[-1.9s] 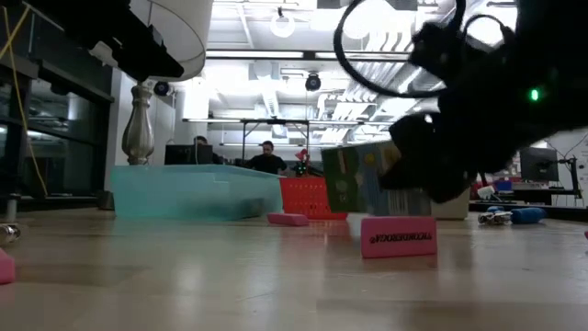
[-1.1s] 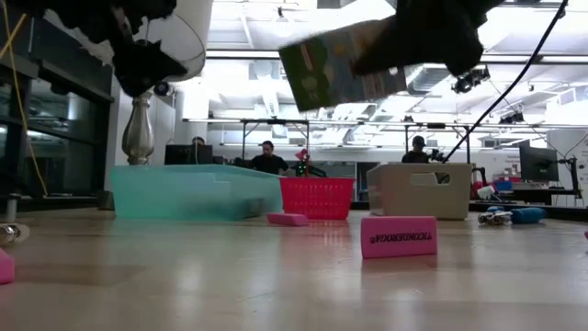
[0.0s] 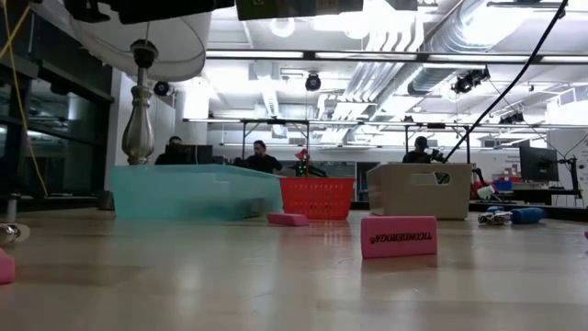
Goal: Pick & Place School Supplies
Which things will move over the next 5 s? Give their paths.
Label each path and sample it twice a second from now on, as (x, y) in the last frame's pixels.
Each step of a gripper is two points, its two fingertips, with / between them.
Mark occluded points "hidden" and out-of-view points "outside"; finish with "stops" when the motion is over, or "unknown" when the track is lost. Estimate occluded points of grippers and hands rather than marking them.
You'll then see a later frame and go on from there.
colorful green crayon box: (299, 2) (289, 3) (276, 7) (272, 5) (268, 6) (264, 11) (238, 41) (225, 74) (215, 106) (210, 143) (208, 163)
robot's left gripper: outside/(216, 0) outside outside outside outside outside outside (245, 24)/(242, 31) (233, 65)/(232, 73) (229, 118)/(229, 128) (236, 135)/(236, 145)

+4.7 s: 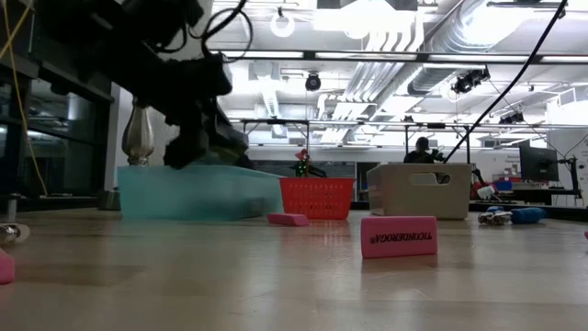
colorful green crayon box: (210, 158) (208, 166) (206, 171) (207, 174) (209, 176) (206, 182) (200, 191) (194, 199) stops
robot's left gripper: (234, 129)/(234, 139) (239, 133)/(238, 144) (227, 142)/(227, 152) (231, 151)/(230, 162) (234, 150)/(234, 161) (235, 150)/(235, 163) (235, 149)/(236, 163) (244, 135)/(246, 152) (250, 121)/(252, 139) (248, 77)/(254, 90) (203, 9)/outside

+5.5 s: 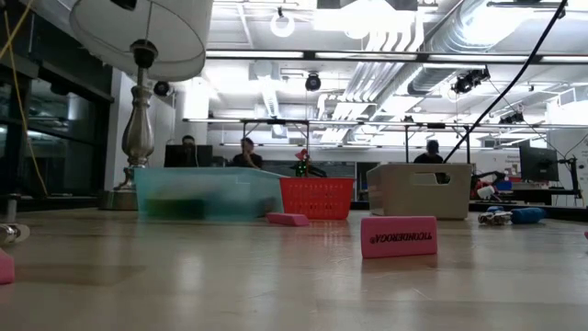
pink Ticonderoga eraser: (399, 236) (399, 236) (399, 236) (399, 236) (399, 236) (399, 236) (399, 236) (399, 236) (387, 233) (355, 194) (295, 146)
robot's right gripper: outside outside (445, 79)/(409, 108) (421, 141)/(390, 157) (415, 199)/(386, 201) (423, 223)/(390, 221) (422, 256)/(390, 245) (419, 256)/(395, 247) (409, 253)/(404, 251) (389, 222)/(387, 223) (281, 141)/(283, 145)

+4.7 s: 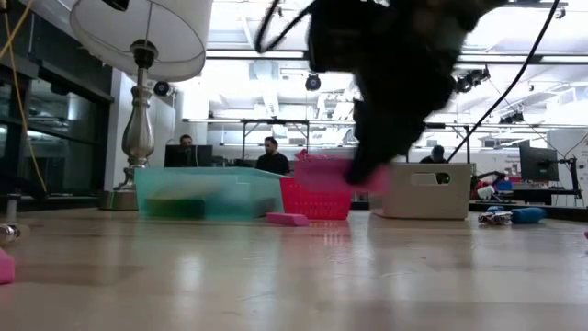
pink Ticonderoga eraser: (341, 175) (265, 127) (289, 123) (313, 142) (317, 154) (317, 173) (318, 187) (318, 192) hidden hidden hidden
robot's right gripper: (348, 183)/(348, 185) (264, 133)/(266, 137) (291, 129)/(293, 130) (315, 146)/(317, 147) (318, 158)/(320, 158) (316, 179)/(317, 178) (317, 191)/(318, 191) (317, 192)/(320, 191) (313, 185)/(317, 184) (301, 139)/(304, 141) (336, 139)/(338, 142)

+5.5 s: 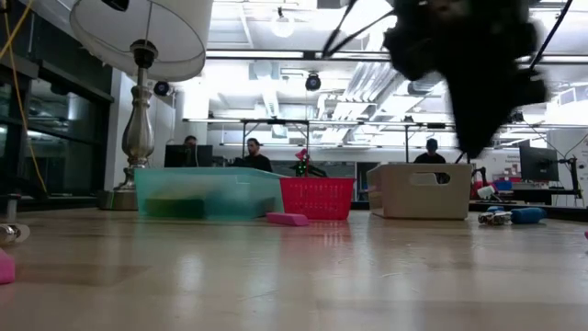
robot's right gripper: (466, 152)/(473, 157) outside outside outside outside outside outside outside outside outside outside

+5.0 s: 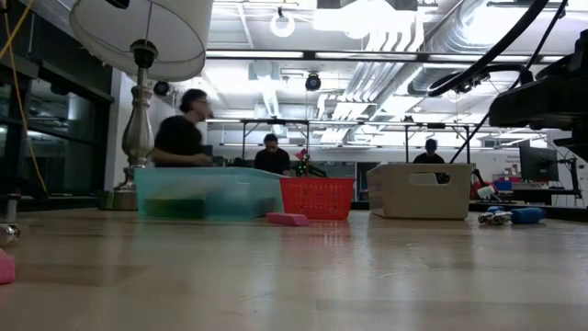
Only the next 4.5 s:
pink eraser: (586, 234) (525, 205) (405, 154) (353, 147) (322, 153) (317, 170) (315, 170) (316, 187) hidden hidden
robot's right gripper: outside (531, 209)/(547, 210) (395, 155)/(404, 158) (346, 140)/(353, 143) (316, 152)/(322, 155) (314, 169)/(319, 172) (310, 167)/(316, 170) (311, 187)/(317, 190) stops

